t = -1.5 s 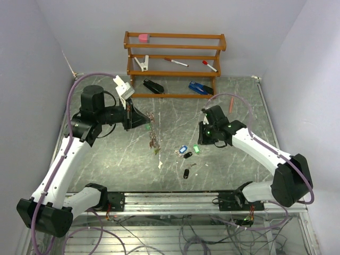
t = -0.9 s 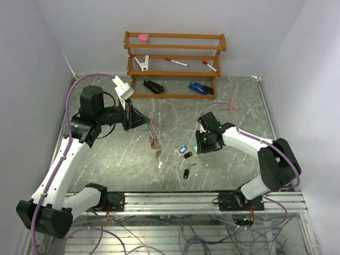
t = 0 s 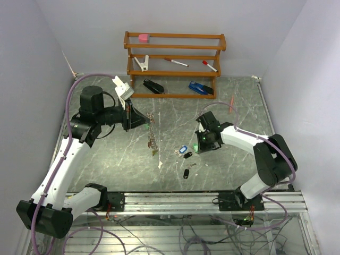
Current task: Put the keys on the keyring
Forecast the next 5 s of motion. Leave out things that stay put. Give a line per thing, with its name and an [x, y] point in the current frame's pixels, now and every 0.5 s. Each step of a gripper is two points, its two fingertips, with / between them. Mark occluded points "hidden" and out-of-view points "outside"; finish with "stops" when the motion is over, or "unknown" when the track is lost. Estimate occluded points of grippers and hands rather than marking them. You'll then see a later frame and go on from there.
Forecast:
large metal keyring with tagged keys: [151, 132] [154, 133] [156, 134] [154, 132] [155, 133] [154, 132] [155, 133] [155, 133] [155, 132] [157, 131] [162, 131]
key with green tag: [197, 148] [188, 138] [179, 129] [163, 135] [159, 126] [157, 125] [156, 125] [156, 124] [156, 125] [157, 125] [164, 125]
robot's left gripper: [149, 120]/[149, 120] [150, 120]/[150, 120] [153, 122]/[153, 122] [152, 121]/[152, 121] [152, 121]/[152, 121] [152, 120]/[152, 120] [152, 121]/[152, 121] [152, 120]/[152, 120] [152, 120]/[152, 120] [156, 116]/[156, 116] [159, 117]/[159, 117]
robot's right gripper: [198, 151]/[199, 151] [191, 120]/[192, 120] [177, 121]/[177, 121] [163, 130]/[163, 130] [160, 119]/[160, 119] [155, 118]/[156, 118] [153, 117]/[154, 117] [154, 117]/[155, 117] [154, 121]/[155, 121] [161, 119]/[165, 118] [166, 118]/[169, 114]

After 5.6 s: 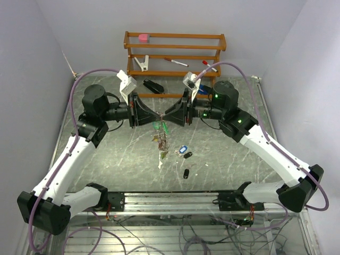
large metal keyring with tagged keys: [162, 133] [161, 134] [161, 135] [160, 135] [160, 135] [161, 135] [166, 133] [171, 132] [176, 131] [179, 127] [182, 125]
key with green tag: [165, 126] [164, 128] [163, 130] [164, 130] [164, 131] [165, 127] [172, 125] [177, 124] [180, 124] [180, 123] [181, 117]
robot's left gripper: [160, 118]/[160, 118] [160, 119]/[160, 119] [160, 120]/[160, 120] [161, 119]/[161, 119] [161, 119]/[161, 119] [160, 119]/[160, 119] [160, 115]/[160, 118] [158, 103]/[160, 106] [153, 103]/[156, 105] [163, 112]/[166, 113] [166, 109]/[168, 110]
robot's right gripper: [163, 117]/[165, 112] [161, 116]/[161, 114] [161, 118]/[161, 116] [162, 119]/[162, 117] [161, 119]/[162, 118] [161, 120]/[162, 119] [164, 119]/[164, 119] [177, 112]/[178, 112] [185, 120]/[186, 120] [183, 117]/[183, 117] [185, 112]/[185, 112]

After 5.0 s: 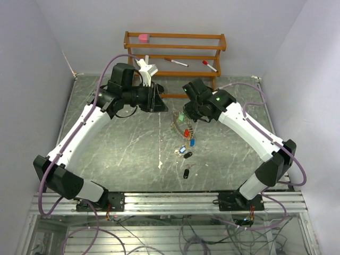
large metal keyring with tagged keys: [182, 125] [170, 117] [176, 110] [172, 112] [167, 113] [167, 113] [169, 111] [165, 113] stops
key with green tag: [181, 117] [169, 110] [168, 107] [168, 107] [167, 106] [167, 105] [166, 105] [164, 105] [163, 105] stops
robot's left gripper: [166, 109]/[168, 110] [170, 106]/[174, 106] [168, 104]/[170, 104] [163, 104]/[166, 104] [160, 102]/[164, 102] [162, 102]/[164, 102] [161, 101]/[164, 101] [160, 98]/[163, 98] [162, 96]/[162, 96] [162, 97]/[163, 97] [163, 99]/[163, 99]
robot's right gripper: [185, 112]/[185, 112] [175, 103]/[175, 104] [173, 100]/[173, 101] [170, 97]/[171, 98] [170, 99]/[171, 100] [169, 98]/[169, 98] [169, 99]/[169, 99] [168, 98]/[168, 99] stops

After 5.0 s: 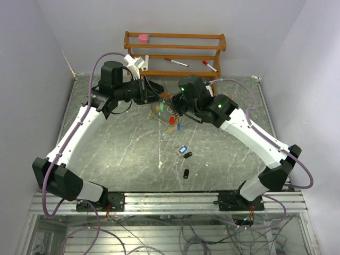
large metal keyring with tagged keys: [166, 112] [161, 116] [164, 119] [164, 116] [165, 123] [162, 123] [164, 124] stops
key with green tag: [162, 106] [160, 108] [160, 112] [160, 114] [160, 119] [158, 116] [160, 116] [162, 116] [164, 115] stops
robot's left gripper: [163, 99]/[163, 99] [161, 101]/[161, 101] [161, 107]/[161, 107] [160, 108]/[160, 108] [160, 112]/[160, 112] [158, 111]/[158, 111] [159, 110]/[159, 110] [159, 110]/[160, 111] [159, 107]/[160, 108] [162, 113]/[163, 115] [160, 111]/[162, 114]
robot's right gripper: [165, 99]/[166, 100] [163, 101]/[163, 102] [164, 103]/[164, 104] [163, 103]/[164, 103] [165, 108]/[166, 109] [163, 107]/[163, 108] [164, 109]/[164, 110] [164, 109]/[164, 109] [165, 109]/[165, 110] [165, 106]/[165, 107] [164, 107]/[164, 107]

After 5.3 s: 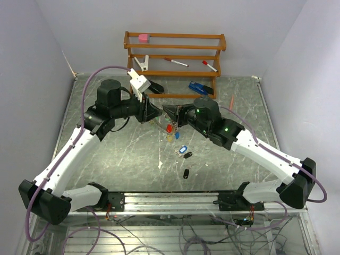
large metal keyring with tagged keys: [165, 121] [164, 121] [164, 121] [164, 121] [164, 121] [163, 122] [162, 126] [164, 129] [157, 139] [159, 145] [162, 148]
key with green tag: [166, 116] [165, 115] [166, 116] [167, 116] [166, 115] [163, 115] [162, 119] [166, 127] [161, 138] [163, 144] [166, 145]
robot's left gripper: [160, 111]/[162, 113] [159, 110]/[161, 112] [160, 111]/[160, 111] [159, 110]/[161, 112] [160, 110]/[161, 110] [160, 109]/[160, 109] [160, 112]/[160, 112] [162, 116]/[162, 116] [157, 128]/[157, 128] [159, 131]/[159, 131] [164, 137]/[164, 137]
robot's right gripper: [163, 106]/[163, 107] [161, 106]/[161, 107] [160, 106]/[160, 106] [160, 106]/[160, 106] [160, 106]/[160, 106] [160, 105]/[160, 106] [164, 98]/[162, 108] [197, 97]/[198, 107] [184, 101]/[188, 99] [169, 128]/[170, 124] [167, 135]/[167, 133]

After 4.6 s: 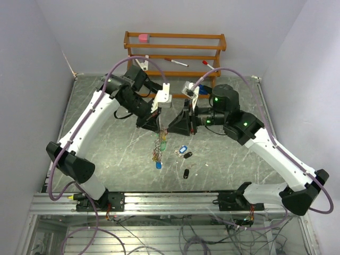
large metal keyring with tagged keys: [160, 146] [162, 148] [164, 149] [166, 150] [166, 151] [164, 150] [163, 150] [162, 150] [162, 149] [162, 150] [166, 141]
key with green tag: [164, 145] [166, 145] [167, 146] [169, 148] [169, 151] [167, 151] [166, 152] [167, 151] [167, 150] [167, 150] [170, 143]
robot's left gripper: [160, 132]/[160, 132] [164, 136]/[164, 136] [164, 137]/[164, 137] [164, 139]/[164, 139] [166, 140]/[166, 140] [164, 138]/[164, 138] [163, 141]/[163, 141] [164, 139]/[164, 139] [164, 138]/[164, 138] [164, 138]/[164, 138] [166, 128]/[166, 128]
robot's right gripper: [167, 129]/[168, 126] [167, 136]/[167, 134] [167, 139]/[167, 137] [172, 145]/[172, 143] [172, 150]/[172, 148] [170, 147]/[171, 145] [167, 137]/[168, 136] [164, 138]/[165, 137] [163, 139]/[163, 138] [163, 139]/[163, 138] [169, 130]/[174, 118]

